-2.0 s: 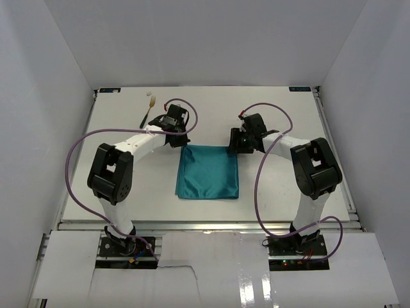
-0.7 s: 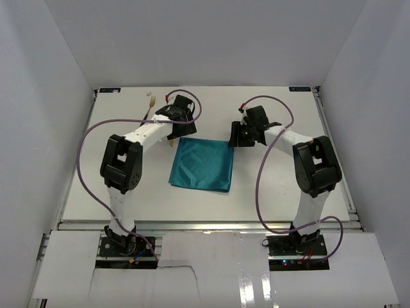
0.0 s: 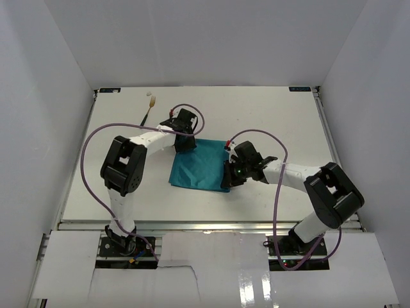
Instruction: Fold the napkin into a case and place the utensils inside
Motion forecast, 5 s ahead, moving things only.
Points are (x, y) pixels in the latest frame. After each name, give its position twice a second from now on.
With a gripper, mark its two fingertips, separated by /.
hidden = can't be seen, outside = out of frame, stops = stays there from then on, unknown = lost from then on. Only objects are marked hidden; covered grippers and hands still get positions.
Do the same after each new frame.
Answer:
teal cloth napkin: (202, 164) (204, 164) (205, 164) (205, 165) (207, 163) (209, 161) stops
left gripper: (180, 153)/(194, 149) (174, 157)/(189, 152) (170, 157)/(186, 150) (167, 155)/(184, 147) (174, 154)/(181, 150) (170, 152)/(192, 143) (163, 154)/(187, 142) (155, 166)/(180, 152) (150, 172)/(176, 158) (145, 178)/(173, 163) (141, 181)/(171, 165)
right gripper: (222, 187)/(225, 176) (232, 180)/(233, 173) (234, 175)/(233, 165) (233, 171)/(231, 159) (235, 173)/(234, 166) (240, 167)/(238, 159) (234, 164)/(228, 154) (225, 172)/(215, 158) (214, 179)/(201, 164) (203, 190)/(189, 176) (198, 194)/(183, 182)

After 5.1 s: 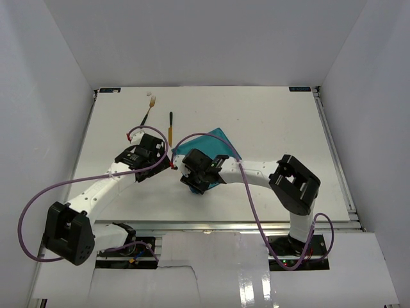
left gripper: (140, 182)/(171, 166) (142, 182)/(172, 165) (143, 180)/(174, 163) (145, 177)/(175, 160) (146, 175)/(177, 158) (147, 173)/(178, 157) (151, 168)/(182, 152) (159, 157)/(189, 143) (165, 149)/(196, 137) (169, 146)/(200, 135) (170, 146)/(201, 136)
right gripper: (198, 194)/(183, 182) (196, 192)/(188, 185) (197, 191)/(192, 187) (199, 189)/(196, 187) (202, 185)/(198, 183) (205, 181)/(202, 179) (214, 162)/(210, 160) (216, 144)/(213, 142) (219, 136)/(216, 134) stops

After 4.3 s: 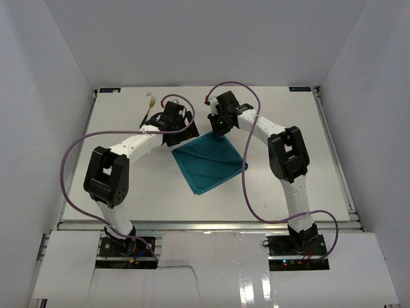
left gripper: (168, 146)/(199, 135) (170, 146)/(200, 136) (171, 146)/(202, 136) (173, 147)/(203, 137) (175, 148)/(204, 138) (174, 149)/(204, 140) (173, 150)/(203, 140) (173, 150)/(202, 140) (174, 147)/(204, 137) (178, 149)/(207, 140) (172, 153)/(200, 143)
right gripper: (218, 136)/(215, 134) (219, 136)/(214, 134) (220, 136)/(213, 133) (221, 129)/(213, 124) (221, 131)/(213, 126) (221, 133)/(216, 130) (220, 131)/(217, 129) (219, 130)/(217, 129) (221, 131)/(214, 128) (229, 142)/(225, 137) (233, 159)/(230, 155)

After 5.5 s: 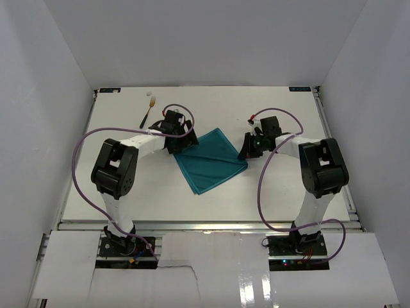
left gripper: (171, 154)/(199, 144) (172, 152)/(200, 141) (169, 151)/(196, 139) (165, 154)/(194, 141) (168, 152)/(198, 140) (172, 153)/(201, 142) (172, 158)/(200, 148) (171, 157)/(200, 146) (170, 154)/(200, 143) (162, 154)/(193, 141) (152, 155)/(182, 138)
right gripper: (241, 160)/(238, 157) (240, 159)/(236, 157) (239, 161)/(235, 158) (241, 161)/(236, 159) (241, 159)/(236, 157) (240, 160)/(234, 157) (242, 160)/(237, 157) (244, 158)/(239, 154) (245, 156)/(238, 153) (227, 172)/(221, 164) (203, 193)/(198, 180)

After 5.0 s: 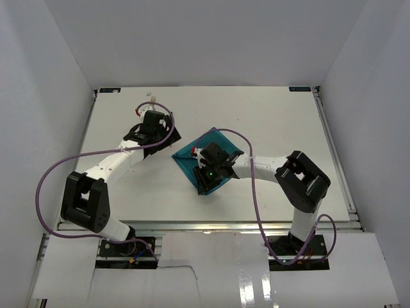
teal cloth napkin: (211, 160) (214, 159) (226, 154) (233, 151) (234, 151) (235, 151) (235, 151) (236, 151) (236, 151) (226, 151) (185, 149)
left gripper: (151, 155)/(181, 138) (152, 155)/(182, 139) (154, 157)/(184, 141) (163, 155)/(189, 142) (183, 146)/(200, 139) (199, 141)/(206, 138) (201, 141)/(205, 139) (201, 141)/(204, 139) (201, 141)/(205, 139) (195, 136)/(198, 134) (170, 123)/(173, 121)
right gripper: (202, 194)/(196, 182) (210, 190)/(206, 179) (240, 173)/(240, 162) (253, 165)/(252, 153) (238, 169)/(231, 155) (229, 172)/(218, 156) (222, 177)/(209, 160) (218, 182)/(203, 165) (219, 183)/(210, 173) (218, 180)/(213, 176) (193, 169)/(191, 166)

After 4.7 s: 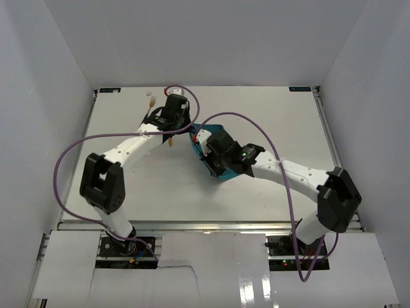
teal cloth napkin: (217, 151) (162, 149) (181, 158) (202, 162) (208, 162) (208, 162) stops
left gripper: (190, 131)/(193, 129) (158, 118)/(161, 115) (187, 127)/(191, 125) (215, 134)/(219, 132) (218, 128)/(236, 124) (200, 132)/(226, 125) (170, 147)/(197, 136) (165, 151)/(183, 141) (179, 151)/(183, 147) (182, 147)/(185, 143) (183, 143)/(188, 139)
right gripper: (216, 176)/(213, 173) (176, 164)/(175, 161) (200, 166)/(199, 163) (230, 168)/(229, 166) (242, 171)/(237, 168) (237, 160)/(233, 154) (225, 137)/(223, 128) (222, 130)/(220, 124) (225, 132)/(222, 130) (227, 131)/(225, 129) (229, 130)/(227, 127)

